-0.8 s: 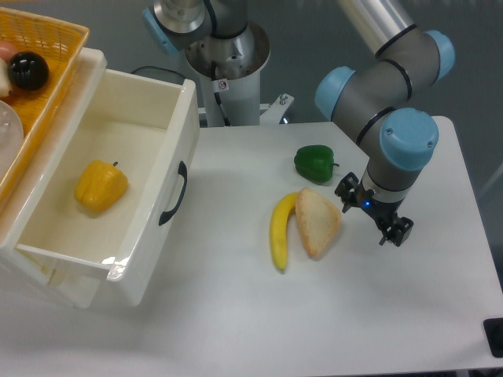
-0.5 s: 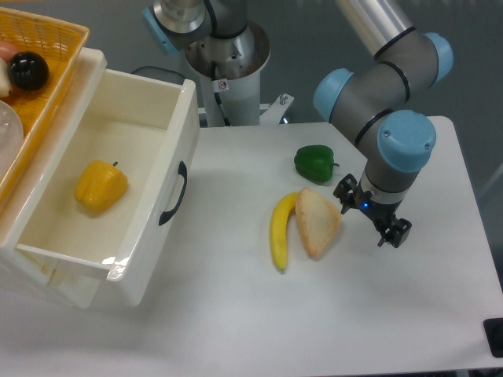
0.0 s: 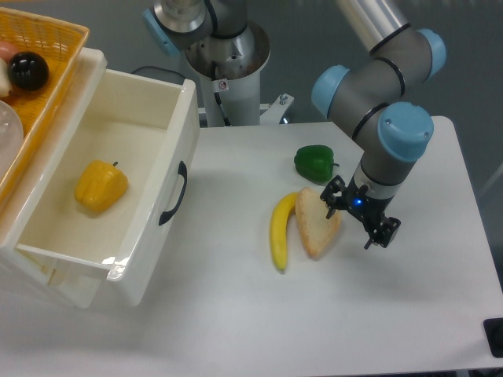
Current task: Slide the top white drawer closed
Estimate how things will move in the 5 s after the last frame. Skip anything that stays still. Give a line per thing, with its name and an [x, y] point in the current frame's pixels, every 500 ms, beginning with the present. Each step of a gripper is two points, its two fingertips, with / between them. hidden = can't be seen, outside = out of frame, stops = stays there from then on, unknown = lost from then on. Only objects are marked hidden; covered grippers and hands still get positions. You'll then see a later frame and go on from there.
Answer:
white drawer with black handle: [112, 183] [112, 183] [112, 183] [112, 183] [112, 183] [112, 183] [112, 183] [110, 182] [108, 181] [105, 180] [99, 178]
yellow bell pepper: [101, 186] [101, 186] [101, 186] [101, 186] [101, 186] [101, 186] [101, 186] [99, 185] [98, 184] [95, 183] [88, 181]
gripper: [365, 247]/[330, 219] [349, 234]/[312, 212] [310, 241]/[274, 223] [261, 234]/[236, 220] [238, 214]/[225, 206] [229, 210]/[222, 206] [213, 205]/[207, 201] [198, 198]/[192, 195] [192, 196]/[186, 192] [186, 193]/[180, 189] [178, 188]/[172, 184]

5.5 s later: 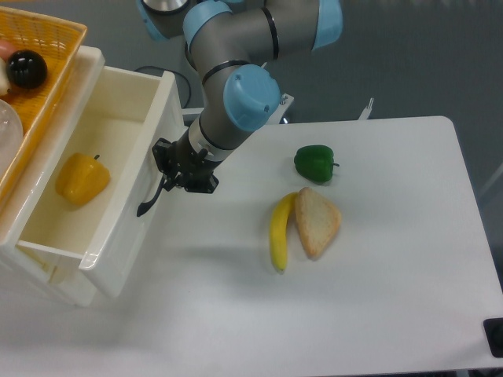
white drawer with black handle: [92, 176] [78, 174] [64, 170] [52, 168] [42, 165] [35, 163] stops
yellow bell pepper: [82, 179] [70, 177] [58, 174] hidden hidden hidden hidden hidden hidden hidden hidden
gripper: [172, 187]/[167, 183] [160, 185]/[154, 181] [141, 182]/[135, 178] [125, 180]/[120, 176] [115, 181]/[109, 176] [109, 179]/[103, 174] [106, 179]/[101, 174] [108, 185]/[100, 179] [163, 203]/[147, 191] [245, 213]/[205, 188] [313, 233]/[272, 209]

